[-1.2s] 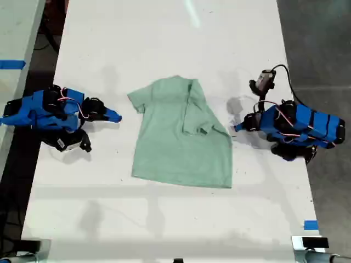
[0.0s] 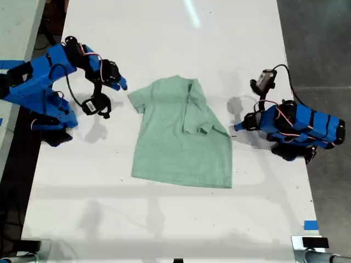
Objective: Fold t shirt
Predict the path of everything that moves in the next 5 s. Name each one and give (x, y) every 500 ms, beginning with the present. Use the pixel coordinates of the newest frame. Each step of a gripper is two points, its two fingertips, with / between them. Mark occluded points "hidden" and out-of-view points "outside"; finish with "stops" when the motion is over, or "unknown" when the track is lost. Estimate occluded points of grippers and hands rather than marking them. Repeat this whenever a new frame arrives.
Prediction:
robot's left gripper: (122, 88)/(124, 88) (134, 88)/(141, 88) (131, 92)/(134, 92) (129, 88)/(129, 88) (156, 87)/(156, 87) (171, 113)/(172, 113) (174, 119)/(181, 121) (156, 76)/(156, 76) (100, 73)/(100, 73) (117, 118)/(117, 118) (119, 113)/(119, 113)

